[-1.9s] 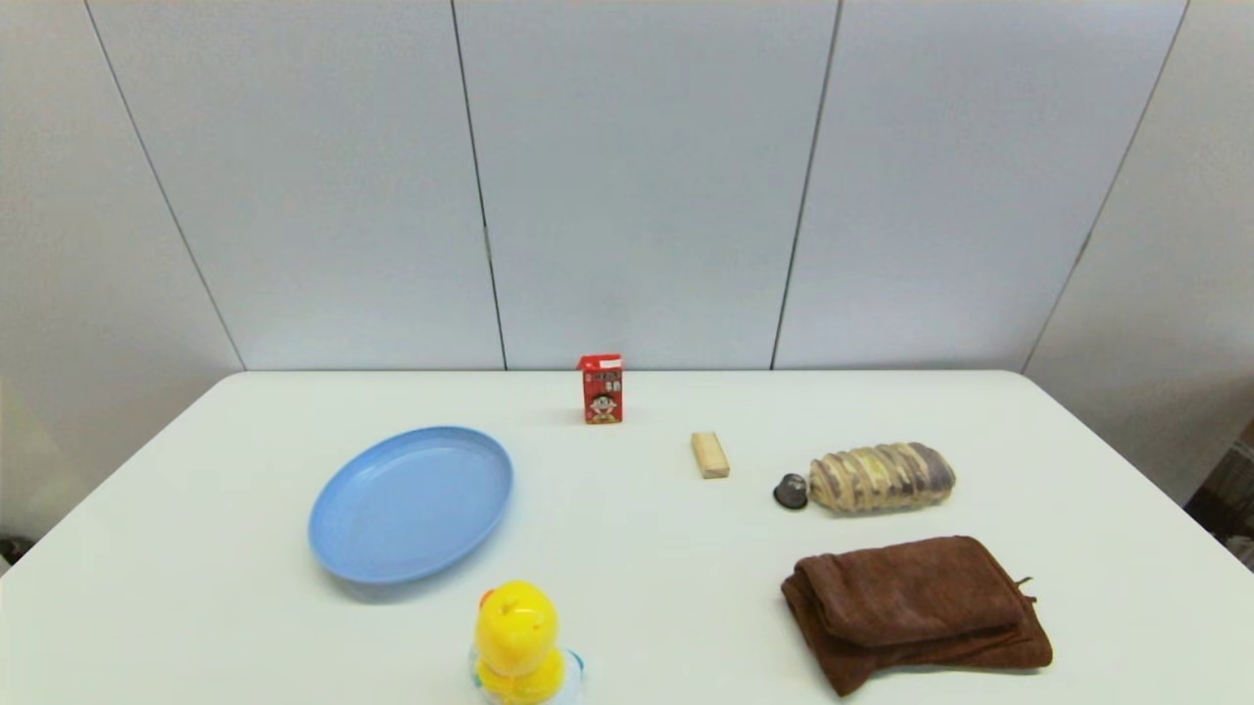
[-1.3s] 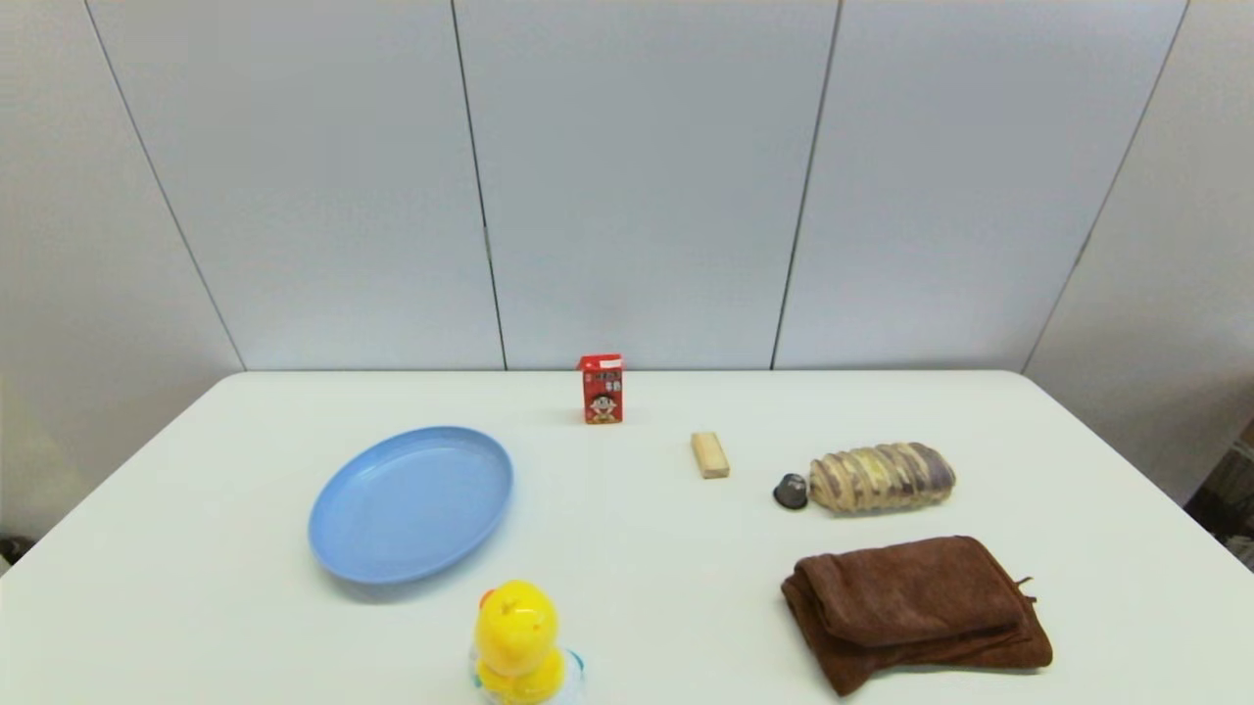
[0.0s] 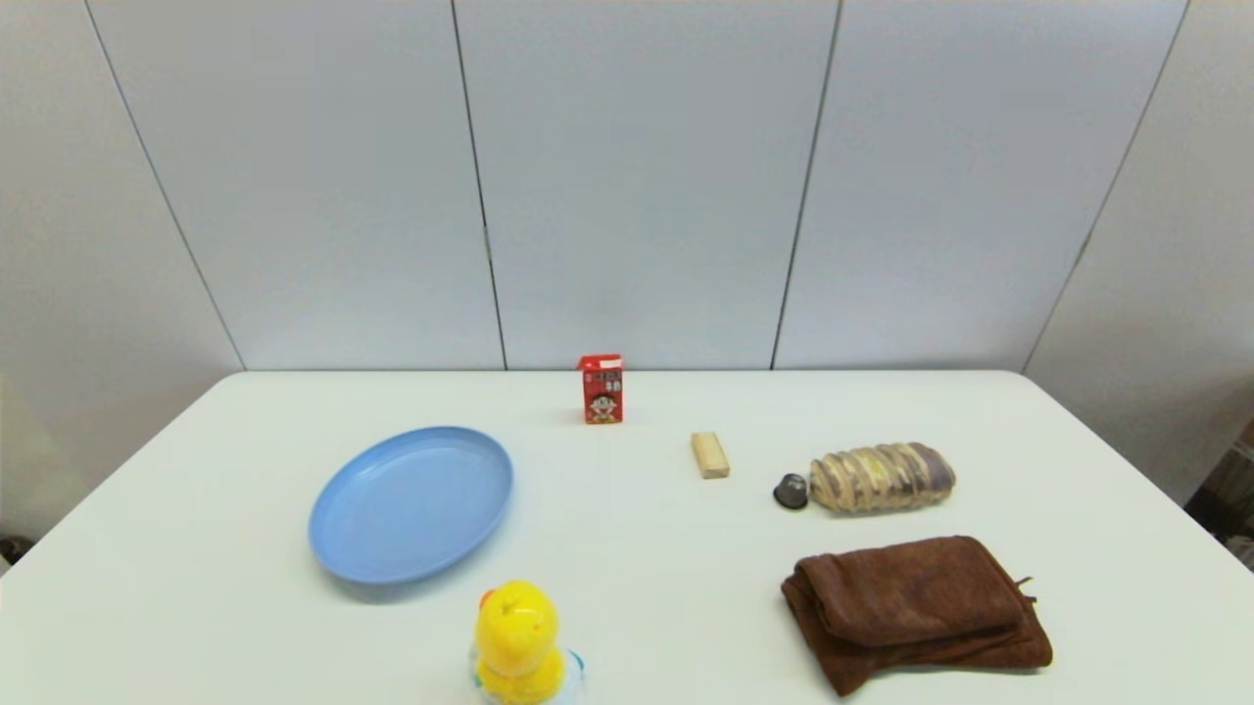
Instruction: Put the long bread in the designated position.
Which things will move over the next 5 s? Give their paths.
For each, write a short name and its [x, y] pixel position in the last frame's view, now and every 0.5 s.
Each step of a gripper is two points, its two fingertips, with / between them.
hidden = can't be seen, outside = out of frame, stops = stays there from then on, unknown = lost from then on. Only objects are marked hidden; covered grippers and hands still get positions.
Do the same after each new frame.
robot's left gripper: outside [28, 350]/[166, 398] [413, 263]/[483, 311] [618, 294]/[676, 345] [761, 344]/[824, 404] [815, 383]/[880, 448] [833, 414]/[897, 481] [832, 428]/[893, 496] [828, 426]/[890, 493] [819, 423]/[882, 488] [811, 442]/[873, 506]

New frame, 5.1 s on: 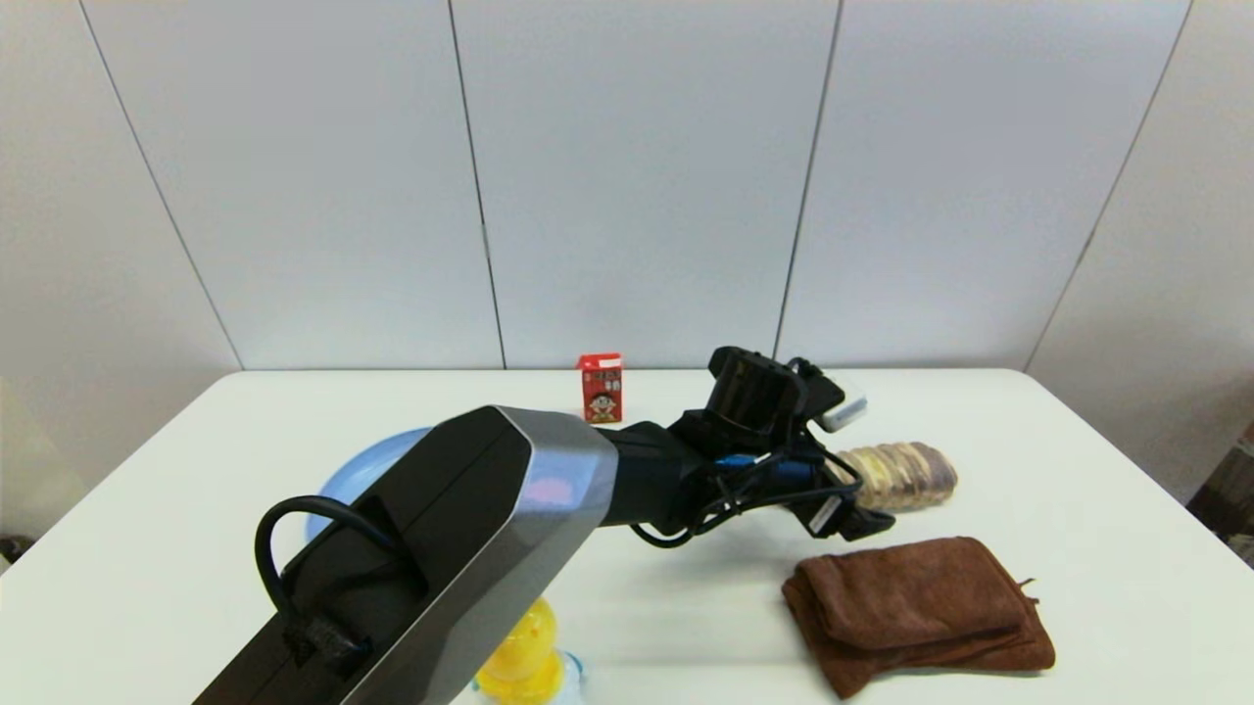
long striped bread: [882, 478] [882, 478] [886, 484] [884, 478] [810, 426] [702, 355] [594, 284] [481, 327] [445, 362] [437, 380] [443, 378]
robot's left gripper: [811, 442]/[872, 506] [810, 443]/[871, 507] [825, 460]/[853, 489] [838, 467]/[840, 469] [830, 416]/[832, 418] [751, 323]/[753, 324] [562, 276]/[564, 278] [434, 317]/[436, 319] [398, 352]/[399, 354] [396, 370]/[397, 372] [400, 370]/[401, 372]

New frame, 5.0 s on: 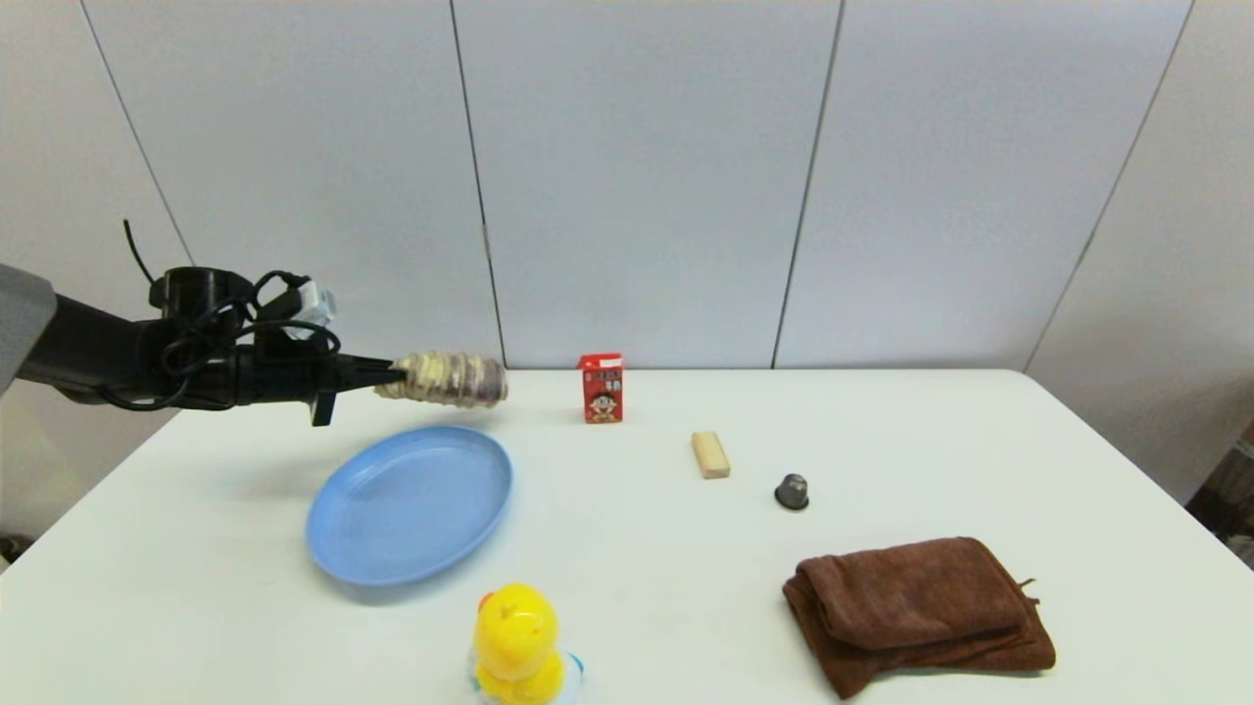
long striped bread: [443, 378] [445, 385] [447, 391] [450, 396] stops
robot's left gripper: [400, 370]/[401, 372] [406, 383]/[407, 384] [407, 390]/[407, 391] [409, 389]/[409, 391] [409, 391]/[411, 396] [403, 377]/[413, 409] [388, 343]/[403, 387] [366, 265]/[397, 310] [285, 270]/[354, 324] [166, 384]/[263, 462] [52, 482]/[170, 584]

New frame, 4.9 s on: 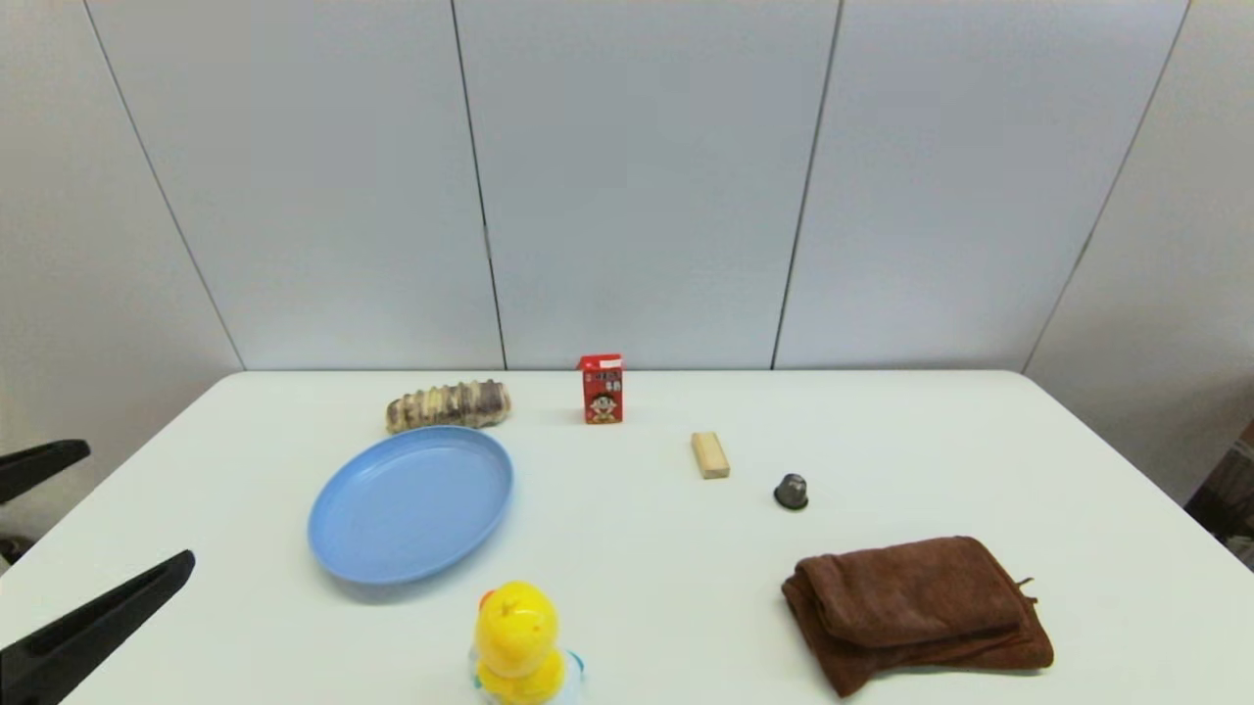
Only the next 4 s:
robot's left gripper: [79, 456]/[192, 552] outside/[134, 680] outside outside outside stops

